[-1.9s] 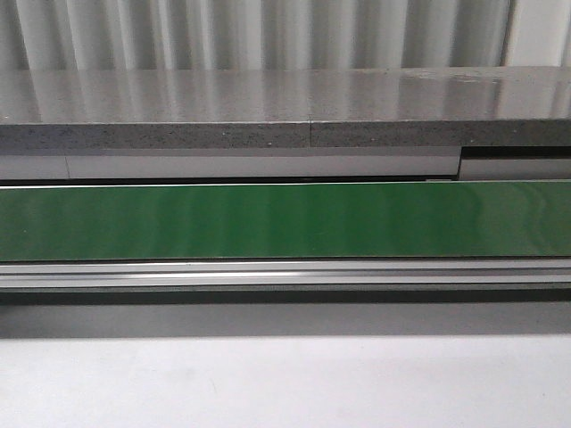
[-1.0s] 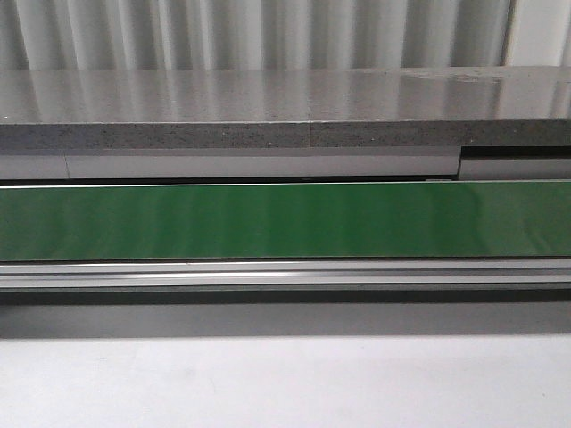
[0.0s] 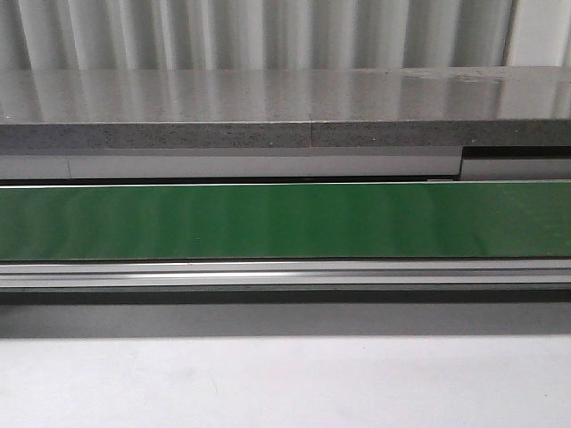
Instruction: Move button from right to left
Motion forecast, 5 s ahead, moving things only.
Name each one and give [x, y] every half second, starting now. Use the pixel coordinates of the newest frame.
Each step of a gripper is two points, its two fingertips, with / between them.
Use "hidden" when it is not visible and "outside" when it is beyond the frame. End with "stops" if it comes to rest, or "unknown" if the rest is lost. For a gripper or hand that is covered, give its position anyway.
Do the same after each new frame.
yellow push button with blue base: hidden hidden hidden hidden hidden hidden hidden [560, 153] [552, 193] [526, 205] [492, 206]

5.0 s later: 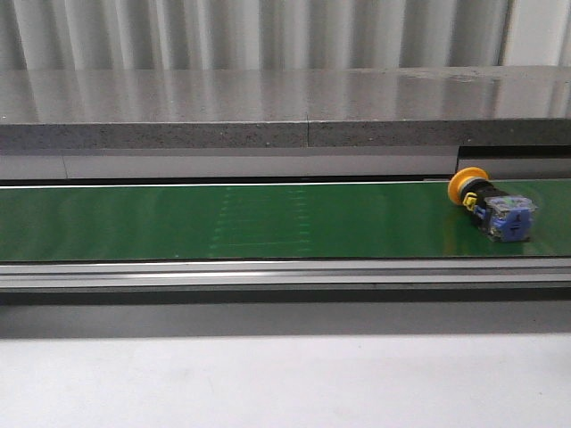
yellow push button with blue base: [492, 206] [459, 207] [426, 207] [394, 207] [363, 208] [330, 209] [298, 209] [265, 209] [232, 210] [199, 210] [183, 208]
robot's left gripper: outside outside outside outside outside outside outside [9, 91]/[67, 84] [62, 168]/[132, 159] [153, 205]/[223, 196] [154, 239]/[220, 233]

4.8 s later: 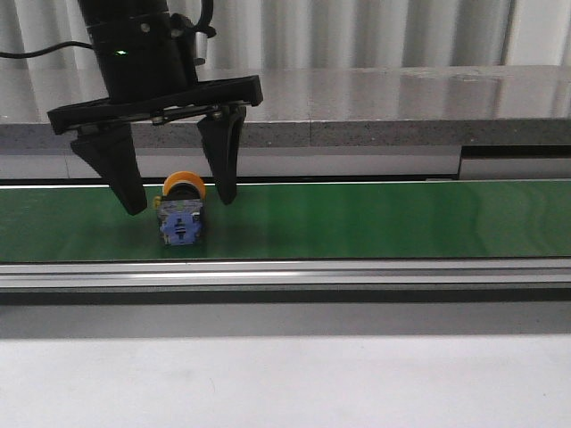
yellow push button with blue base: [181, 210] [184, 206] [159, 173] [74, 81] [16, 18] hidden hidden hidden hidden hidden hidden
robot's left gripper: [154, 235]/[224, 229] [166, 238]/[204, 235] [183, 201]/[217, 197] [93, 64]/[126, 58] outside outside outside outside outside outside outside

